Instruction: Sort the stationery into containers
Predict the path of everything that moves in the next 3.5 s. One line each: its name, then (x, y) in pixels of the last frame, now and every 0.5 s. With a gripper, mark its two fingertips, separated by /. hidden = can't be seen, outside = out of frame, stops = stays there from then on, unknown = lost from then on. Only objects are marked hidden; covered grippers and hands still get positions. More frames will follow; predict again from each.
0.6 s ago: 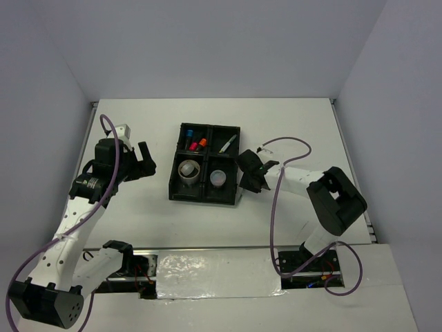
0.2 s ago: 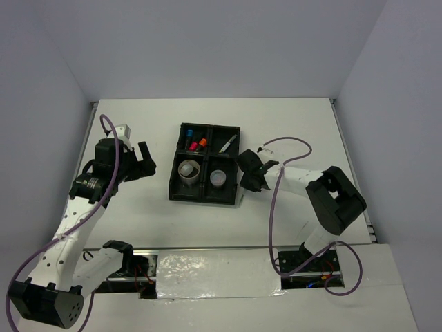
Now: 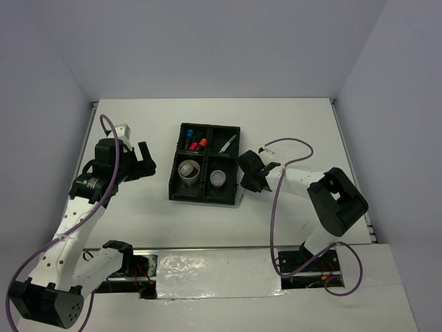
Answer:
white and green pen: (243, 192) (232, 168) (221, 143) stops
robot's left gripper: (131, 168)/(154, 164) (130, 168)/(154, 164) (130, 168)/(153, 164) (130, 168)/(154, 164) (123, 170)/(147, 164) (103, 176)/(128, 165) (93, 181)/(119, 168) (94, 182)/(120, 169)
robot's right gripper: (247, 185)/(249, 186) (242, 164)/(244, 165) (225, 127)/(226, 128) (224, 130)/(231, 134) (241, 133)/(262, 137) (287, 160)/(314, 161) (292, 172)/(319, 174) (294, 172)/(321, 175)

